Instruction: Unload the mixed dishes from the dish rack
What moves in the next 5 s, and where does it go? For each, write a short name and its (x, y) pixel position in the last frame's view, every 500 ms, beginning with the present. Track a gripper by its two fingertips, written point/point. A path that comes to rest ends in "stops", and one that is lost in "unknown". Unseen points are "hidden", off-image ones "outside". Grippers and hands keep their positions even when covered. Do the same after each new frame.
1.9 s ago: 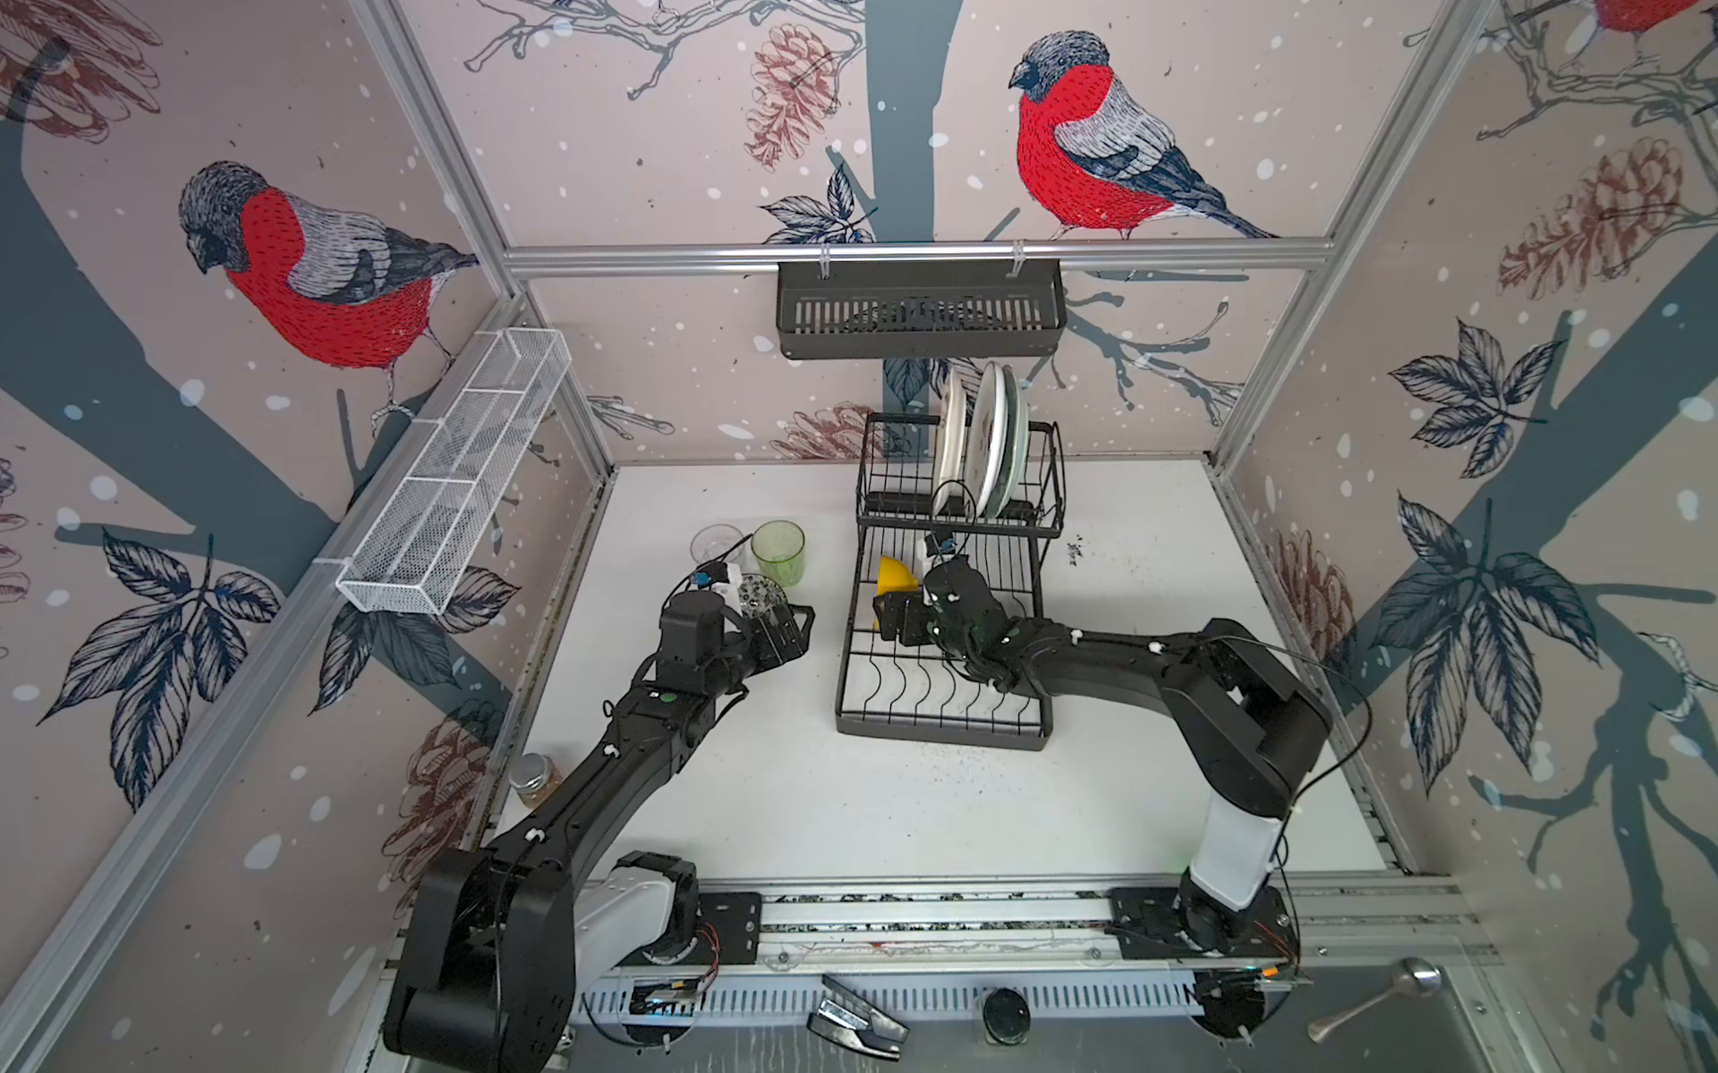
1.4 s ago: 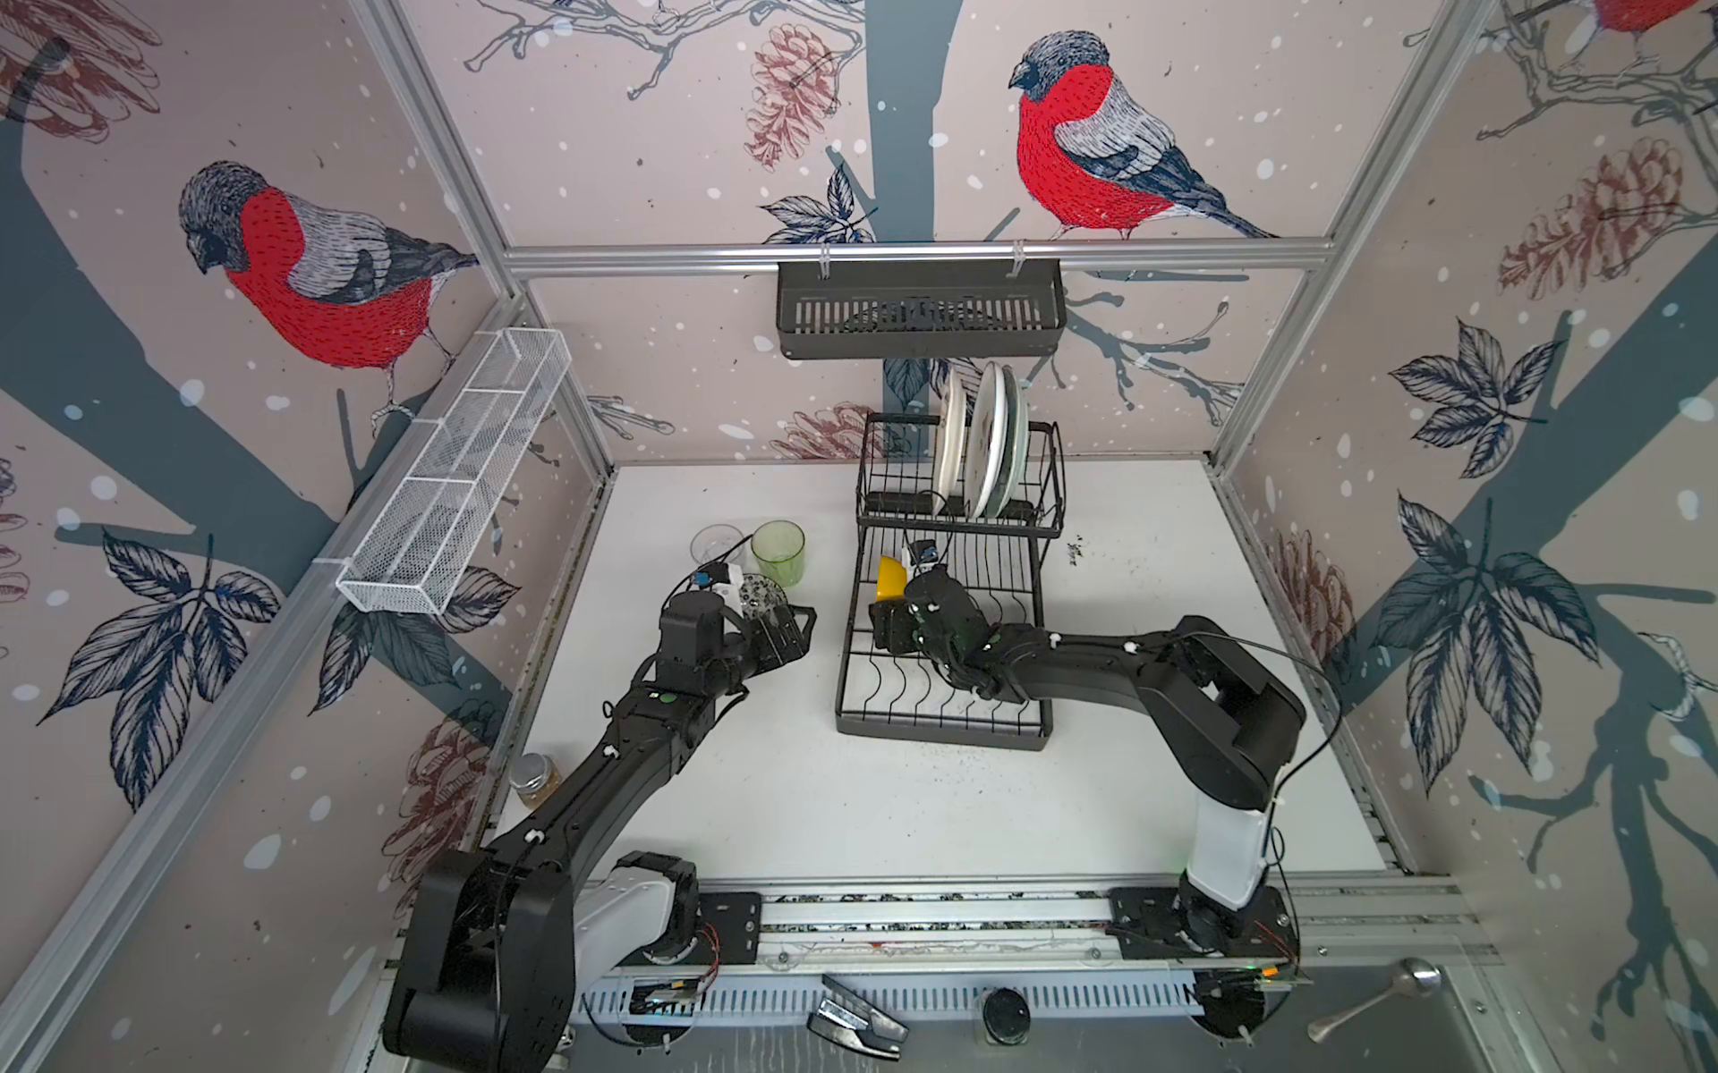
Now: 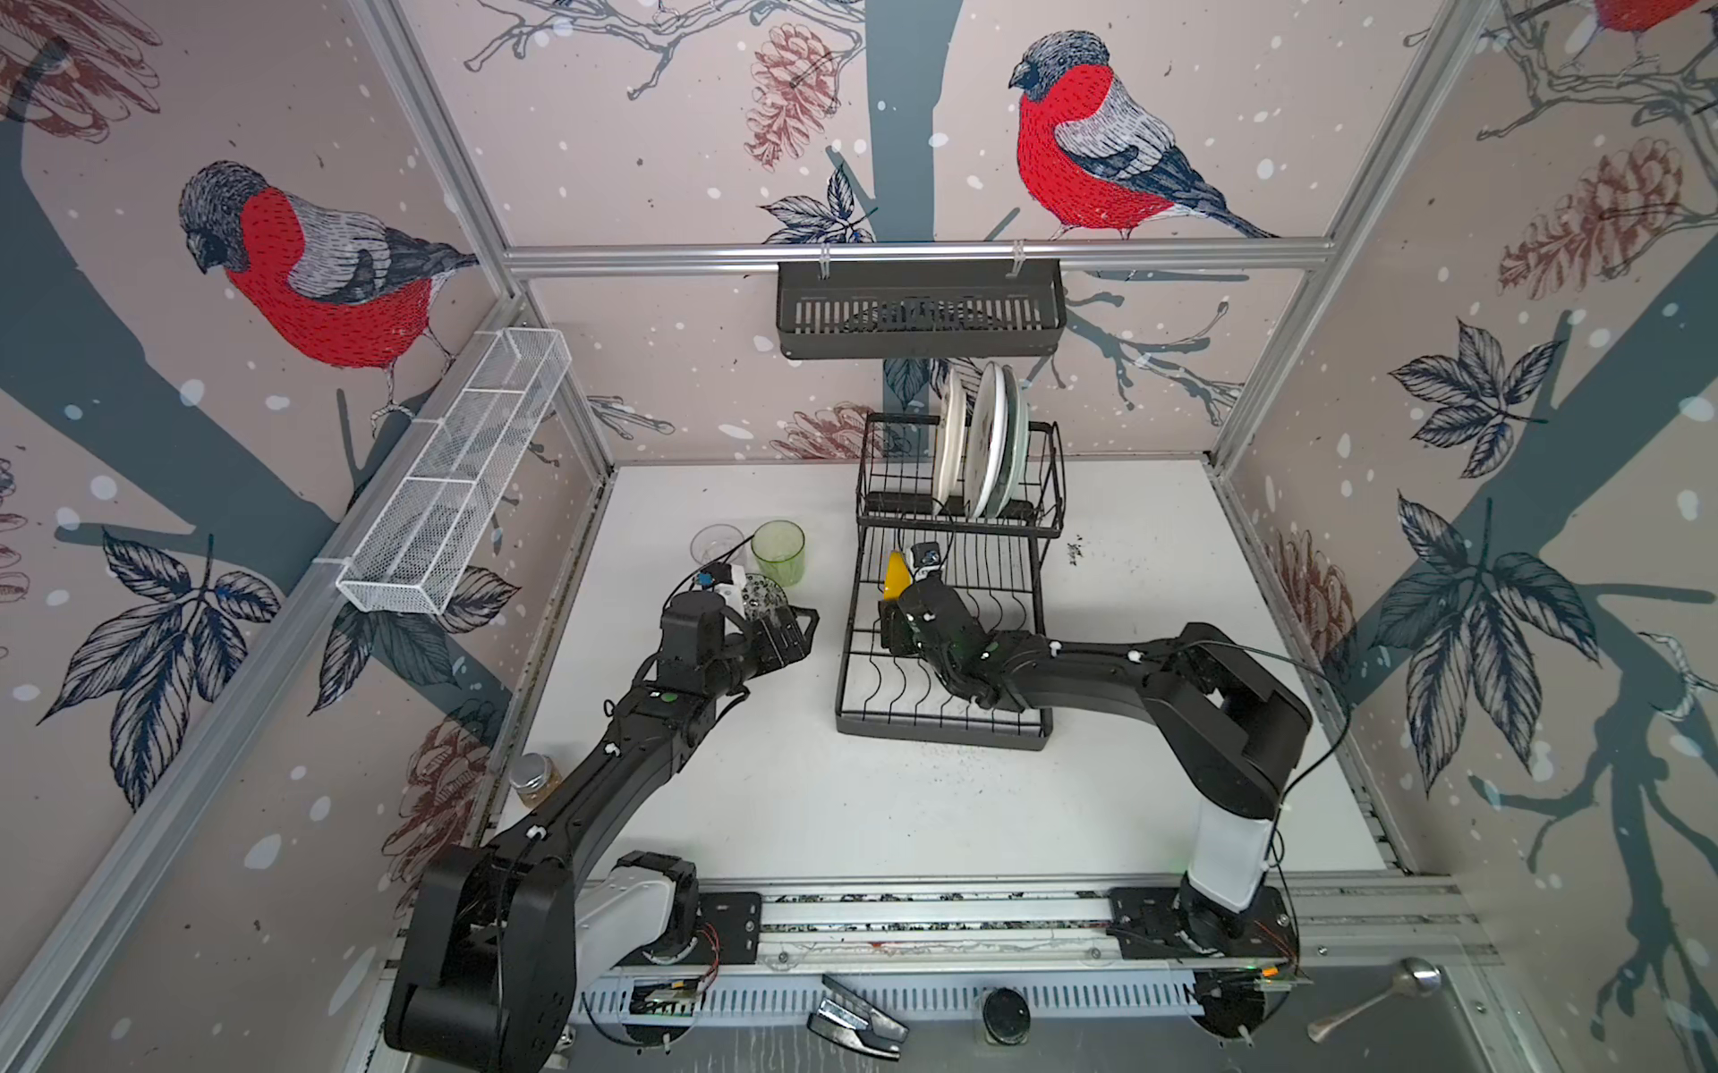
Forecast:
yellow bowl: (902, 585) (911, 592) (919, 603) (923, 612) (923, 617) (926, 614) (923, 612) (921, 612) stops
robot's left gripper: (768, 634)/(816, 616) (769, 633)/(817, 615) (773, 637)/(821, 620) (787, 636)/(832, 618) (802, 627)/(847, 613) (830, 630)/(875, 619) (864, 623)/(907, 615) (882, 621)/(903, 617) stops
robot's right gripper: (879, 605)/(922, 600) (889, 607)/(932, 603) (898, 623)/(939, 620) (903, 631)/(942, 627) (914, 636)/(950, 634) (921, 634)/(953, 632) (922, 636)/(951, 633) stops

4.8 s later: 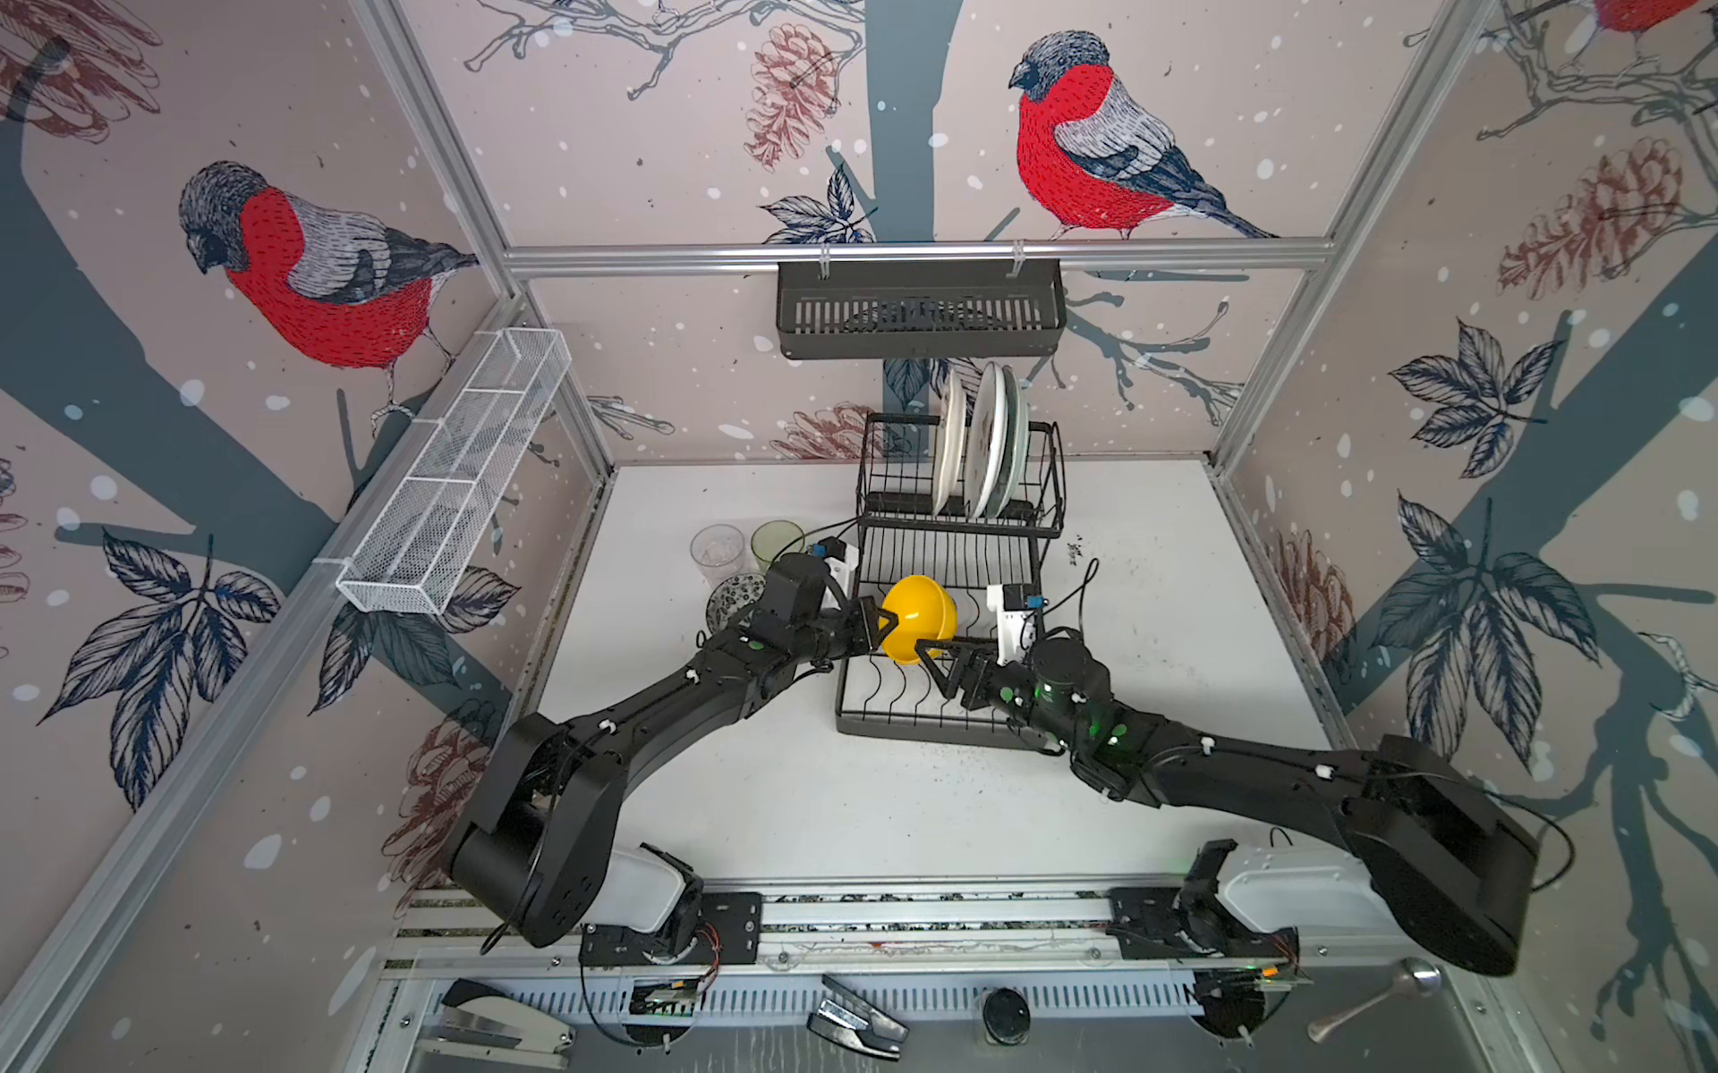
yellow bowl: (915, 617) (896, 614) (877, 610) (837, 601) (779, 597) (753, 601) (749, 605) (746, 609) hidden hidden hidden
robot's left gripper: (892, 620)/(896, 620) (891, 620)/(895, 619) (868, 617)/(871, 616) (810, 612)/(814, 611) (740, 605)/(745, 603) (705, 618)/(709, 616) (706, 624)/(710, 622) (704, 620)/(751, 597) (734, 606)/(794, 585) (792, 573)/(849, 565) (839, 533)/(894, 532)
robot's right gripper: (916, 646)/(944, 642) (915, 646)/(944, 642) (899, 642)/(939, 633) (915, 644)/(964, 634) (933, 641)/(985, 629) (951, 640)/(1003, 630) (961, 638)/(1012, 630) (967, 639)/(1019, 632) (982, 623)/(1036, 623) (990, 629)/(1044, 627) (993, 636)/(1049, 634)

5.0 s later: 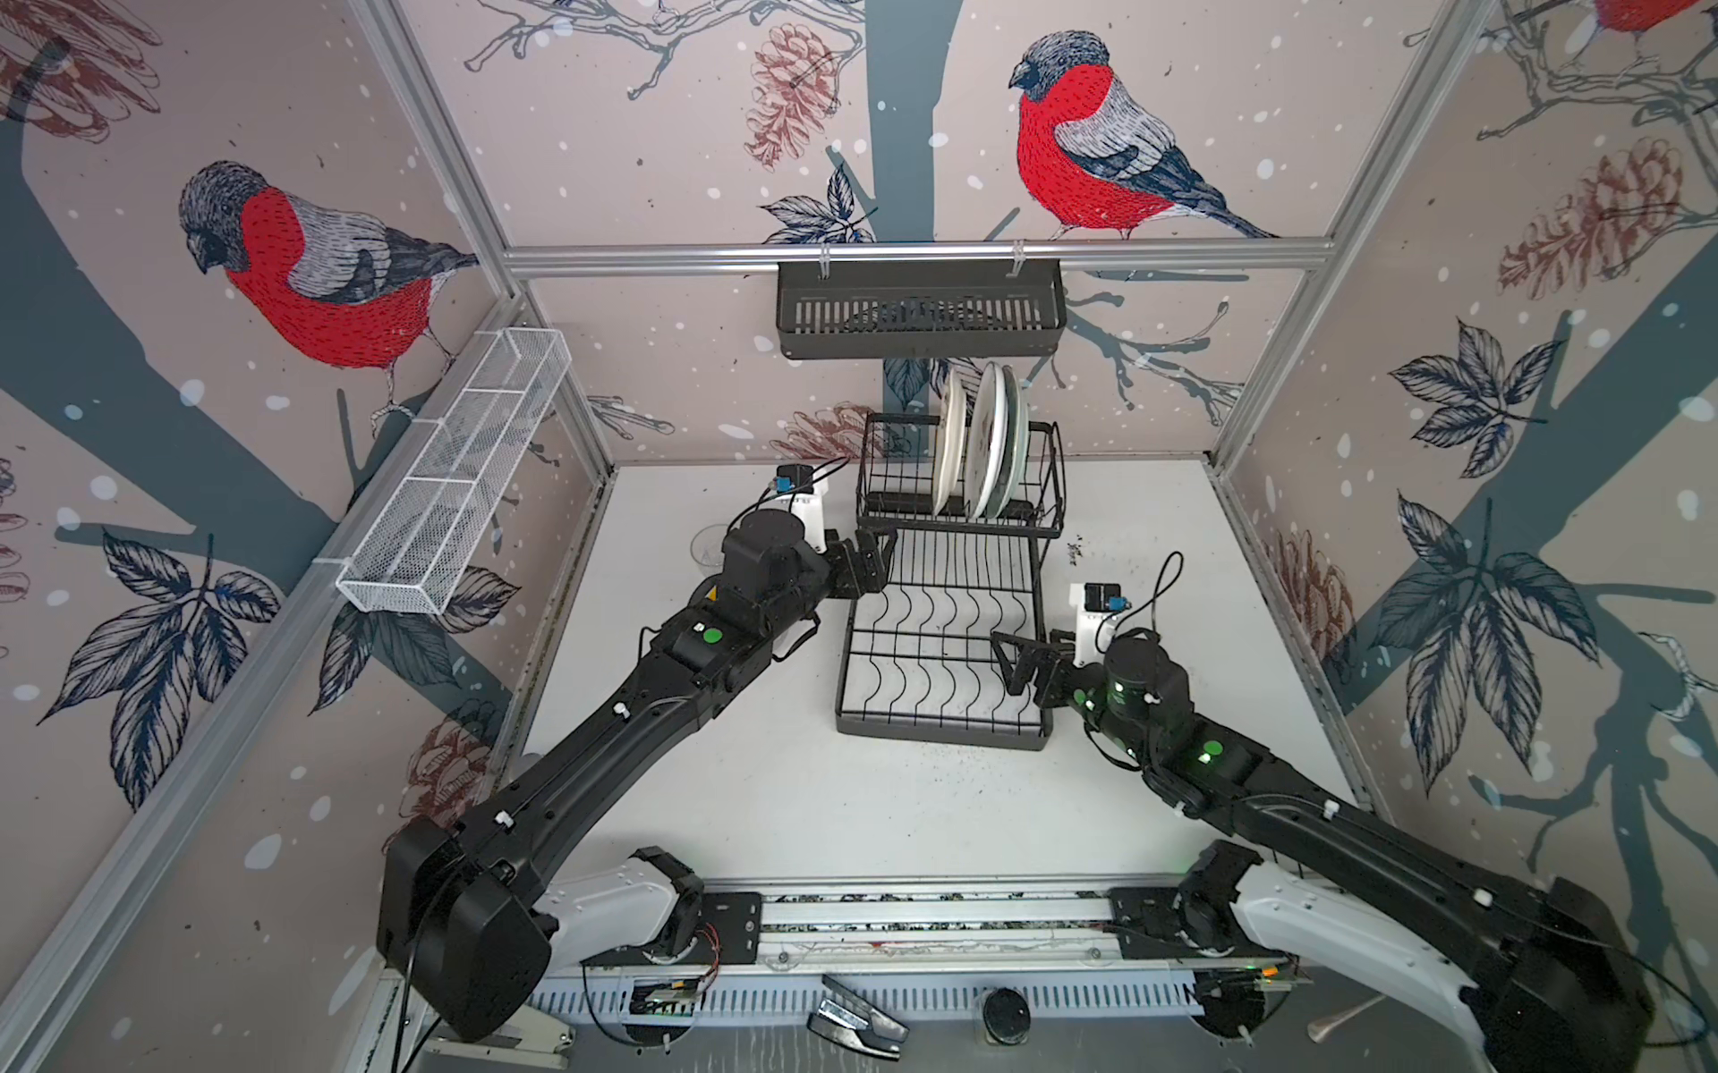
cream floral plate: (950, 443) (950, 443) (950, 443) (945, 439) (942, 428) (942, 428) (939, 424) (927, 400) (915, 413) (901, 448) (886, 482)
robot's left gripper: (839, 533)/(894, 532) (892, 489)/(931, 491) (930, 465)/(961, 468) (943, 454)/(959, 456) (947, 442)/(956, 443) (946, 446)/(956, 448) (940, 450)/(949, 452) (929, 433)/(939, 435) (922, 449)/(932, 452) (908, 484)/(920, 488) (890, 532)/(901, 535)
robot's right gripper: (993, 636)/(1049, 634) (996, 640)/(1052, 639) (1010, 646)/(1064, 647) (1025, 650)/(1078, 655) stops

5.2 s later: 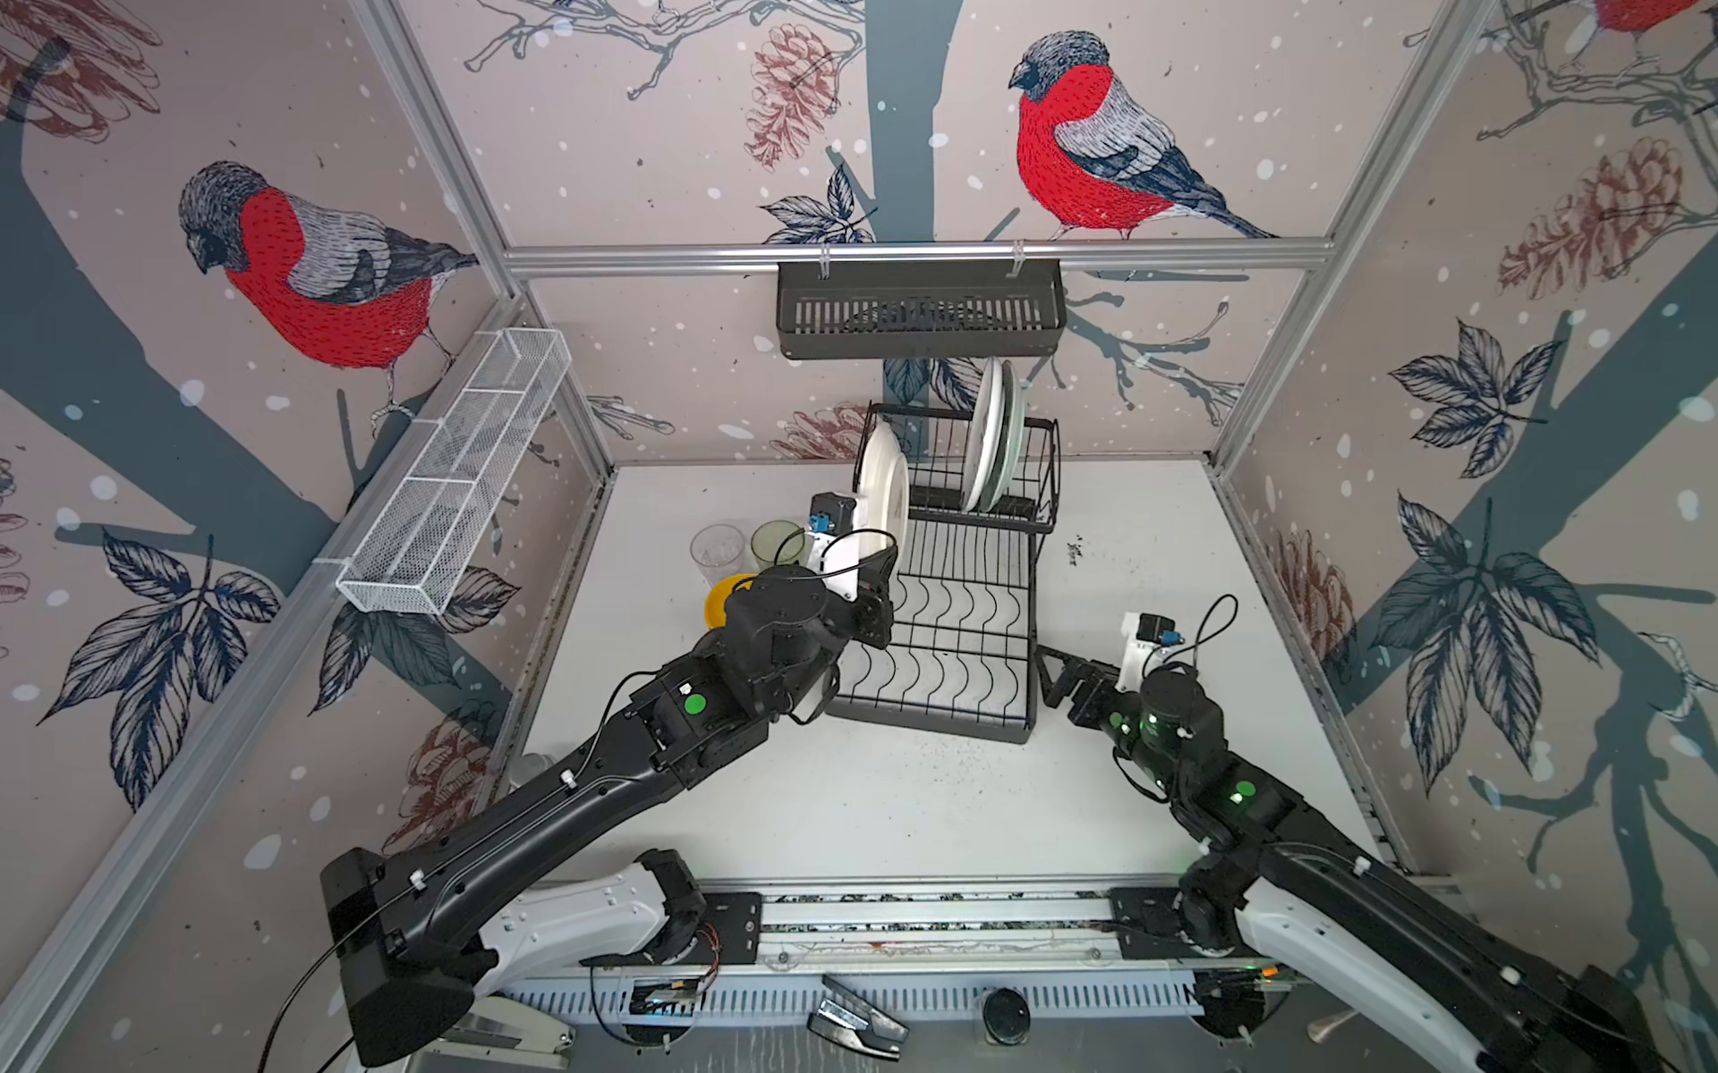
cream floral plate: (880, 496) (875, 539) (870, 582) (910, 606) (926, 617) (958, 625) (1005, 646) (1030, 649) (1042, 646) (1053, 646) (1076, 644)
robot's left gripper: (884, 545)/(895, 548) (871, 579)/(882, 583) (869, 619)/(879, 623) (902, 650)/(911, 656) (925, 657)/(933, 664) (954, 664)/(960, 673) (1008, 687)/(1012, 696) (1029, 689)/(1033, 697) (1031, 687)/(1034, 695) (1022, 663)/(1051, 718) (1026, 658)/(1064, 712)
robot's right gripper: (1037, 649)/(1088, 664) (1030, 649)/(1079, 661) (1026, 646)/(1073, 659) (1029, 638)/(1071, 654) (1050, 626)/(1086, 645) (1055, 618)/(1086, 641) (1060, 615)/(1088, 643) (1055, 630)/(1074, 649) (1073, 651)/(1078, 657) (1083, 650)/(1089, 656) (1107, 651)/(1112, 658)

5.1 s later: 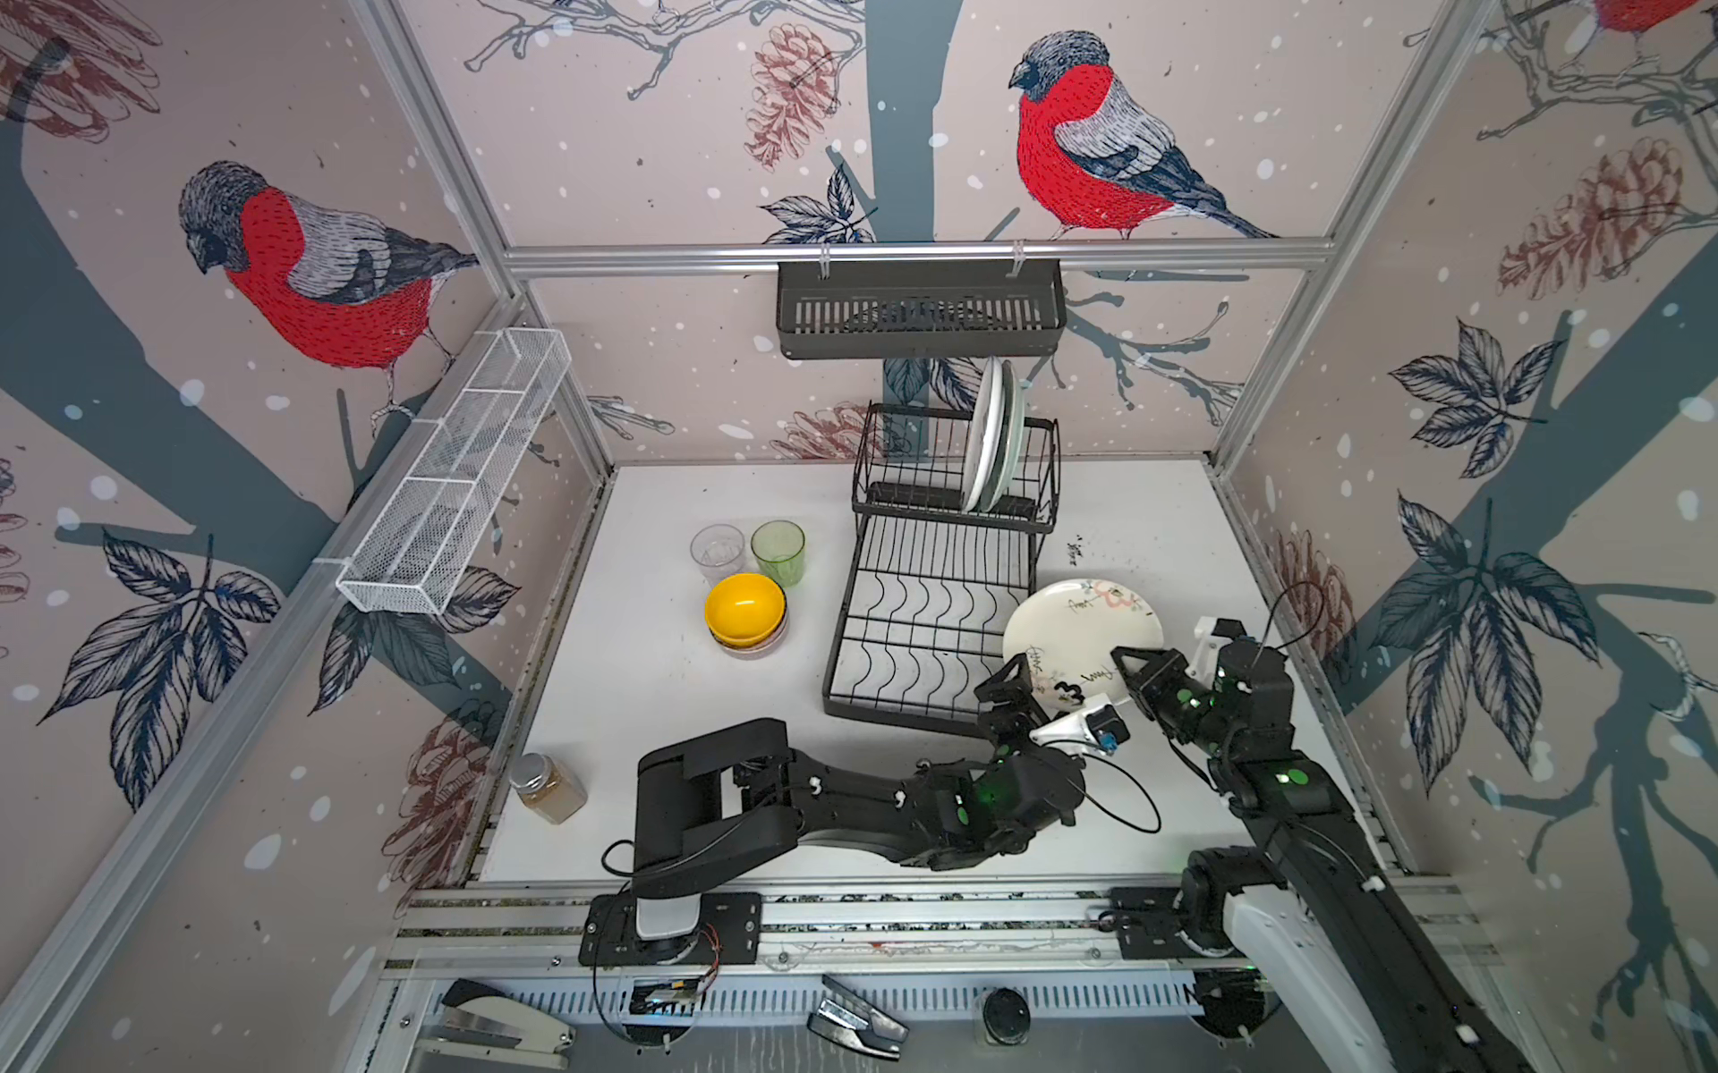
cream floral plate: (1082, 644) (1112, 646) (1142, 648) (1154, 649) (1132, 645) stops
robot's left gripper: (1023, 657)/(1063, 710) (992, 652)/(1042, 704) (920, 641)/(982, 683) (885, 634)/(951, 666) (874, 631)/(941, 661) (874, 631)/(943, 661) (880, 632)/(948, 664) (871, 605)/(948, 630) (889, 585)/(968, 610) (896, 546)/(977, 568) (884, 515)/(964, 531)
robot's right gripper: (1115, 650)/(1119, 657) (1148, 650)/(1152, 658) (1194, 652)/(1198, 662) (1182, 660)/(1187, 669) (1173, 663)/(1183, 682) (1162, 647)/(1189, 694) (1152, 629)/(1190, 678) (1104, 599)/(1152, 631) (1089, 616)/(1137, 641) (1102, 628)/(1150, 651) (1100, 635)/(1148, 659)

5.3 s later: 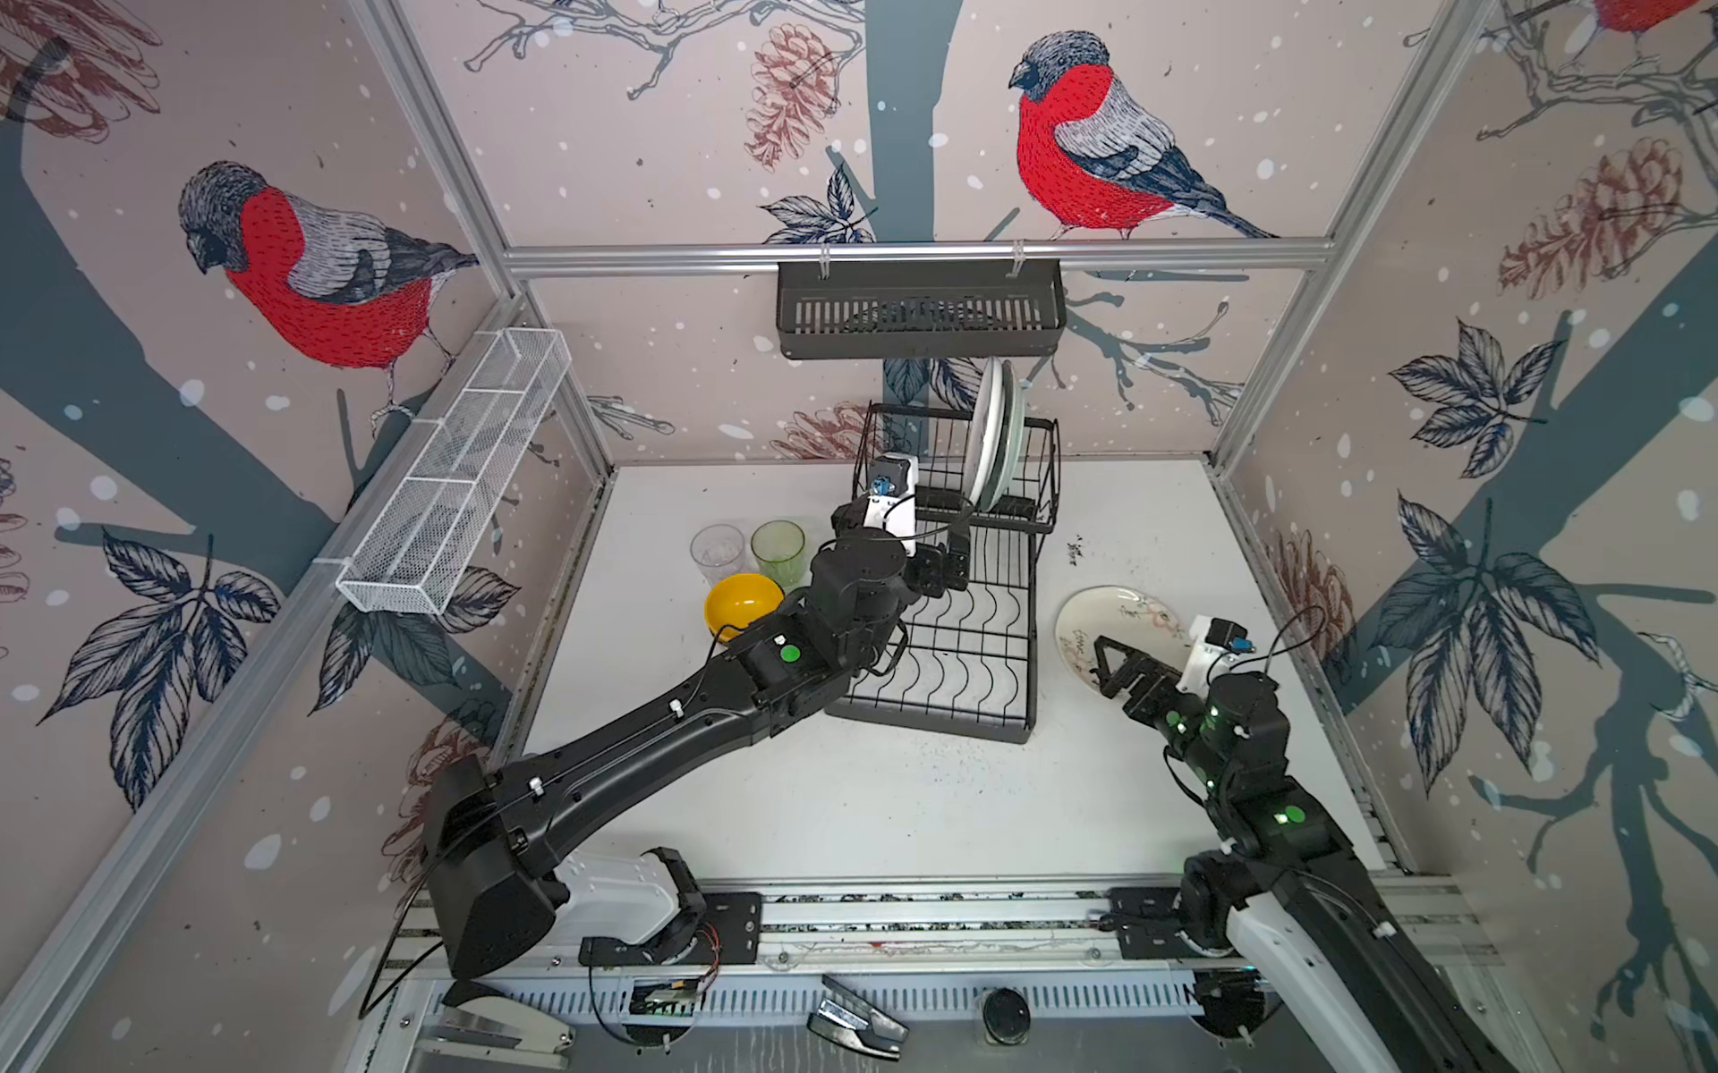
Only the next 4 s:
robot's left gripper: (884, 495)/(965, 510) (889, 472)/(966, 486) (920, 462)/(986, 476) (947, 455)/(996, 467) (963, 454)/(997, 464) (978, 455)/(992, 460) stops

